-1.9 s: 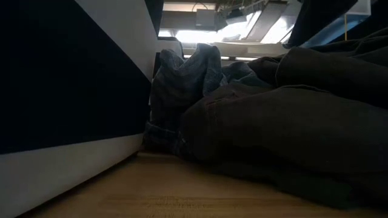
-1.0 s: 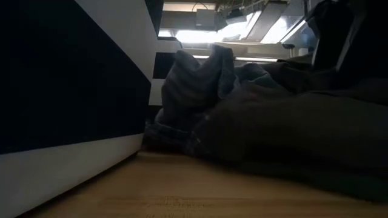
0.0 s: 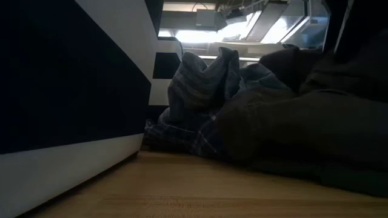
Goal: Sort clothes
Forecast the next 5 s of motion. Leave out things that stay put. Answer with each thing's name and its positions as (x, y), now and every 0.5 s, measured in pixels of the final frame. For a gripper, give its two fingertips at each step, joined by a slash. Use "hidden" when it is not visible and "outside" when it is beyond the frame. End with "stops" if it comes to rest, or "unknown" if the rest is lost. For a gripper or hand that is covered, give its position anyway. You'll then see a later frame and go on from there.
dark brown garment: (317, 113) (318, 112) (319, 115) (319, 114) (313, 102) (304, 83) (275, 67) (235, 41) (213, 19) (182, 11) (186, 19)
blue-gray plaid shirt: (227, 86) (227, 86) (227, 86) (227, 86) (226, 86) (225, 86) (225, 86) (233, 84) (242, 83) stops
black robot gripper: (322, 64)/(335, 63) (325, 63)/(333, 63) (338, 84)/(354, 85) (338, 84)/(351, 86) outside outside outside outside outside outside outside

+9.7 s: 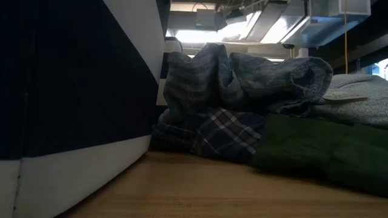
light gray garment: (348, 99) (348, 99) (348, 99) (348, 99) (348, 99) (348, 99) (348, 99) (350, 104) (350, 109) (349, 105) (346, 81)
blue-gray plaid shirt: (244, 82) (244, 82) (244, 82) (244, 82) (244, 82) (244, 82) (244, 82) (244, 82) (242, 82) (238, 83) (232, 81)
black robot gripper: outside outside outside outside outside outside (343, 91)/(318, 82) (345, 110)/(319, 98) (338, 122)/(318, 112) (322, 113)/(313, 109) (286, 64)/(281, 62)

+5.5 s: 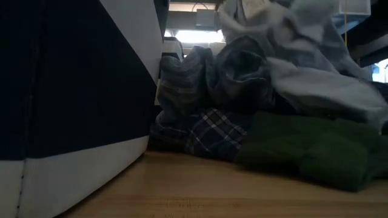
light gray garment: (305, 58) (278, 41) (232, 31) (199, 20) (188, 21) (185, 23) (185, 23) (184, 23) (184, 23) (181, 23) (176, 21)
blue-gray plaid shirt: (217, 79) (218, 81) (218, 82) (224, 81) stops

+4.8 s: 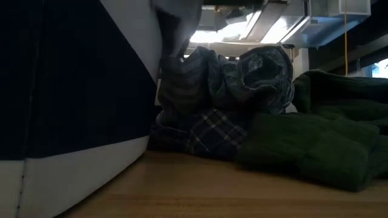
light gray garment: (178, 22) (173, 20) (169, 18) (170, 19) (172, 21) (172, 21) (172, 21) (172, 21) hidden hidden hidden
black robot gripper: outside outside outside outside outside outside (269, 85)/(257, 79) (288, 116)/(276, 110) (287, 115)/(275, 110) stops

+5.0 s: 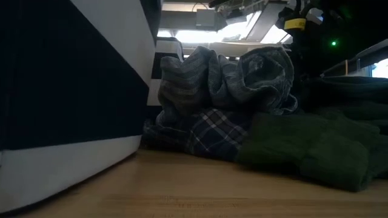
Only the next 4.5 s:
black robot gripper: (285, 114)/(274, 109) (285, 114)/(274, 109) (285, 114)/(274, 109) (285, 114)/(274, 109) (285, 114)/(274, 109) (285, 114)/(274, 109) (285, 114)/(274, 109) (285, 114)/(274, 109) (262, 59)/(255, 56) (270, 42)/(263, 39)

